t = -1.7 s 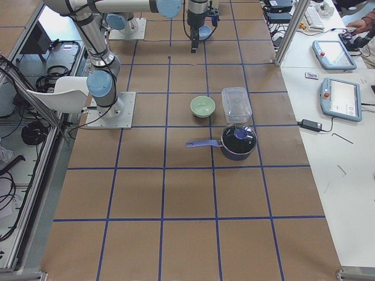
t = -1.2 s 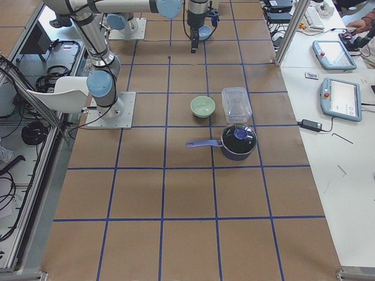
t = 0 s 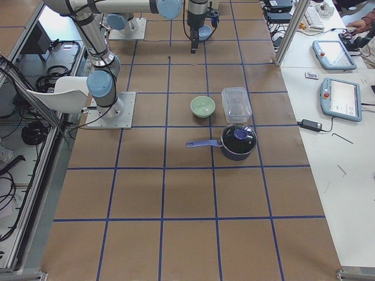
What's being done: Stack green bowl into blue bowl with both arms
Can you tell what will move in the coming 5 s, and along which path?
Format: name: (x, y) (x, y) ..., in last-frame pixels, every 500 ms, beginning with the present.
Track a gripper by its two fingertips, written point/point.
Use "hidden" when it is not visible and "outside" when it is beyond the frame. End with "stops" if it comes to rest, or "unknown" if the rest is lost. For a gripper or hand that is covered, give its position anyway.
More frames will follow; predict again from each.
robot's left gripper: outside outside outside outside outside outside outside/(202, 2) (201, 16)/(201, 24) (202, 32)/(202, 39) (202, 38)/(201, 40) (204, 37)/(204, 38)

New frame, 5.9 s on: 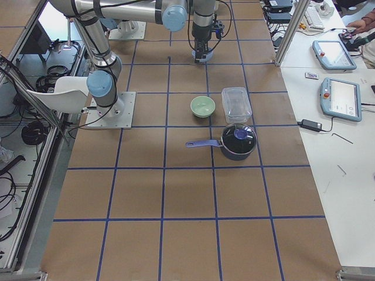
green bowl: (203, 107) (203, 107) (203, 107) (203, 107) (203, 107) (204, 109) (207, 112) (209, 105) (211, 95) (210, 76) (210, 57)
robot's left gripper: (204, 58)/(204, 58) (201, 61)/(202, 64) (208, 36)/(211, 43) (207, 4)/(208, 11) outside/(198, 3) outside outside stops
robot's right gripper: (196, 51)/(197, 63) (204, 70)/(204, 83) (208, 86)/(208, 99) (208, 91)/(211, 103) (206, 94)/(209, 105) (205, 95)/(208, 107) (205, 103)/(206, 106) (208, 102)/(208, 102) (210, 87)/(210, 87) (213, 60)/(213, 60) (210, 46)/(210, 46)

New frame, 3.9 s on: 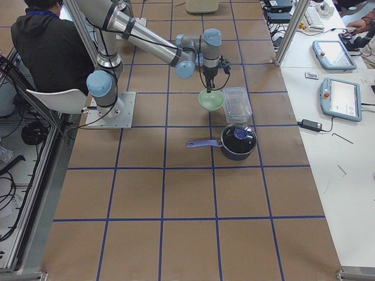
green bowl: (211, 100) (210, 81) (210, 62) (208, 50) (205, 51) (202, 52) stops
robot's right gripper: (209, 92)/(209, 92) (212, 65)/(213, 65) (211, 47)/(211, 48) (205, 45)/(205, 45) (202, 46)/(202, 46) (201, 45)/(201, 46) (201, 43)/(201, 46) (208, 41)/(208, 49) (213, 45)/(213, 55) (211, 49)/(211, 60) (204, 47)/(205, 58)

